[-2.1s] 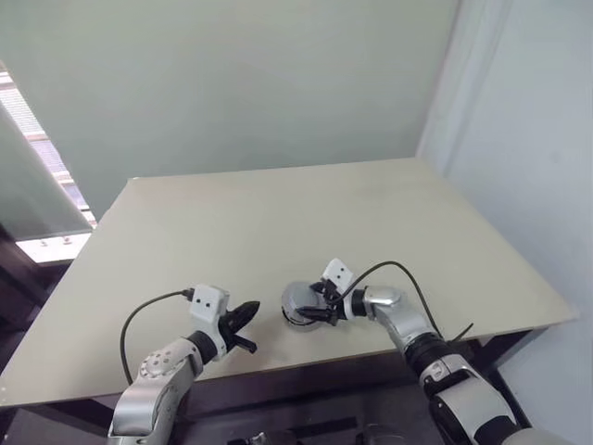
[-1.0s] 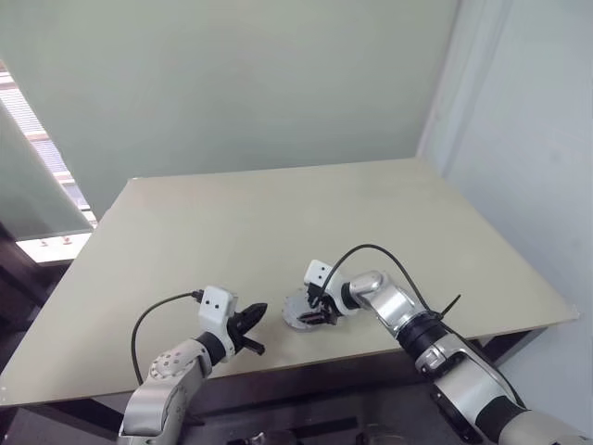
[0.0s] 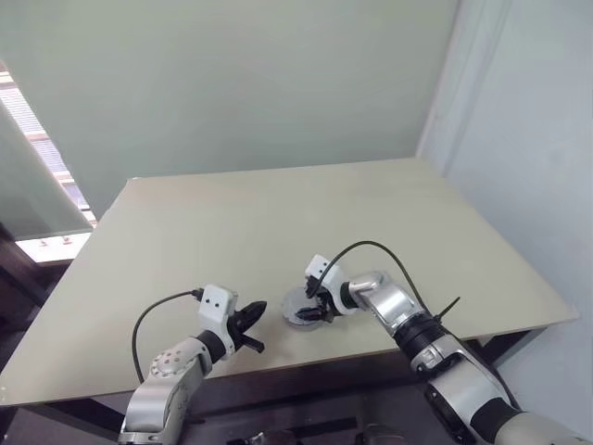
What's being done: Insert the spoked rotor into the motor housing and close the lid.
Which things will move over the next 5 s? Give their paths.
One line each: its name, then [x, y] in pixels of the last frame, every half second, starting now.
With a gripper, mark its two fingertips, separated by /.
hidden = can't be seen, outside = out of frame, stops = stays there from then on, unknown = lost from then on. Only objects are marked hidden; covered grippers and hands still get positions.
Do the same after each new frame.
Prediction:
left gripper: [267, 301]/[265, 305] [269, 300]/[267, 304] [284, 304]/[282, 307] [292, 301]/[290, 305] [292, 300]/[290, 304] [286, 297]/[284, 300] [270, 296]/[269, 300] [264, 296]/[263, 300] [263, 296]/[262, 300] [268, 297]/[266, 301] [280, 301]/[278, 305]

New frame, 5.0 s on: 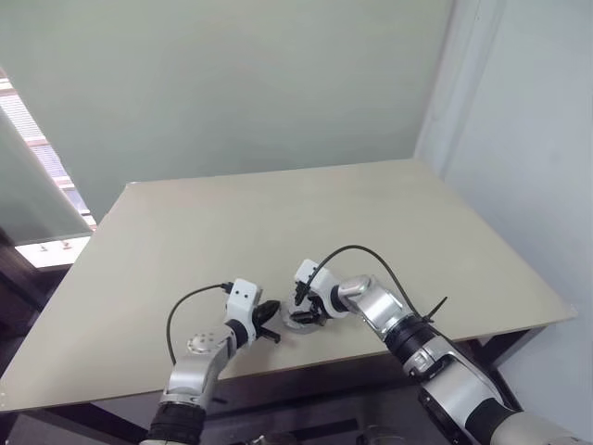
left gripper: [280, 301]/[278, 305] [285, 301]/[284, 305] [285, 302]/[284, 305] [286, 301]/[284, 305] [287, 301]/[285, 305] [288, 301]/[286, 304] [280, 301]/[278, 304] [278, 299]/[276, 303] [264, 282]/[262, 286] [289, 307]/[287, 310] [284, 301]/[283, 305]
right gripper: [289, 316]/[300, 294] [292, 317]/[302, 295] [292, 319]/[302, 296] [290, 317]/[303, 291] [300, 290]/[306, 286] [319, 295]/[334, 303] [317, 295]/[335, 307] [312, 293]/[330, 306] stops

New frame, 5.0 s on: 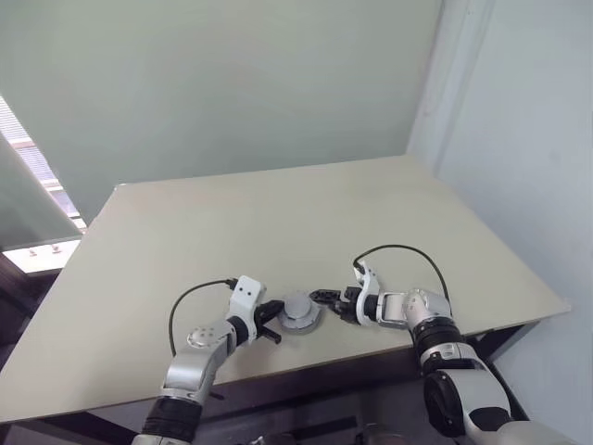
gray round lid: [298, 309] [298, 309] [297, 309] [296, 310] [292, 306] [287, 308] [283, 306] [277, 292] [273, 294] [271, 299] [268, 298]
gray motor housing: [298, 314] [298, 315] [298, 315] [297, 315] [295, 313] [290, 314] [286, 312] [278, 299] [274, 300] [271, 306] [269, 304]
left gripper: [284, 301]/[283, 305] [284, 304]/[282, 308] [283, 308]/[281, 312] [282, 311]/[280, 315] [277, 311]/[276, 314] [264, 303]/[263, 308] [238, 295]/[238, 302] [253, 291]/[254, 299] [270, 286]/[269, 299] [271, 285]/[269, 303] [267, 283]/[265, 302]
right gripper: [309, 296]/[327, 307] [308, 299]/[322, 309] [305, 303]/[316, 311] [303, 307]/[310, 313] [302, 306]/[308, 313] [298, 306]/[304, 313] [297, 303]/[301, 310] [292, 290]/[296, 299] [286, 292]/[291, 301] [284, 298]/[289, 307] [284, 292]/[288, 303]

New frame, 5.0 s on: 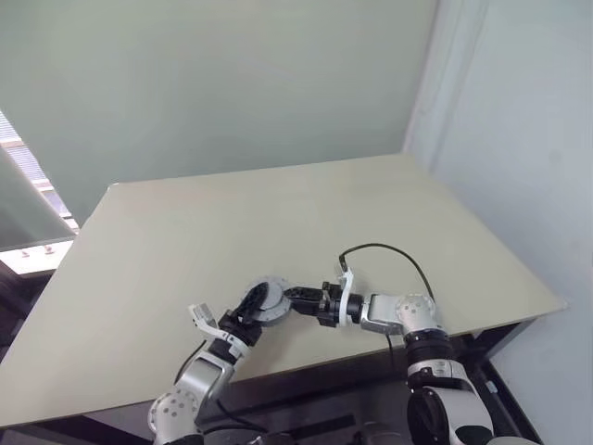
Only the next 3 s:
gray round lid: [268, 298] [255, 288] [218, 285] [195, 291] [193, 298] [188, 302] [184, 306]
gray motor housing: [269, 304] [256, 294] [221, 290] [197, 297] [195, 302] [191, 307] [187, 311]
left gripper: [267, 283]/[265, 302] [251, 273]/[252, 292] [215, 270]/[218, 288] [193, 274]/[198, 293] [188, 274]/[196, 297] [172, 280]/[196, 303] [238, 279]/[269, 288]
right gripper: [284, 292]/[288, 303] [278, 279]/[282, 285] [283, 292]/[294, 281] [286, 308]/[306, 277] [289, 309]/[308, 278] [300, 306]/[319, 278] [347, 290]/[369, 270]

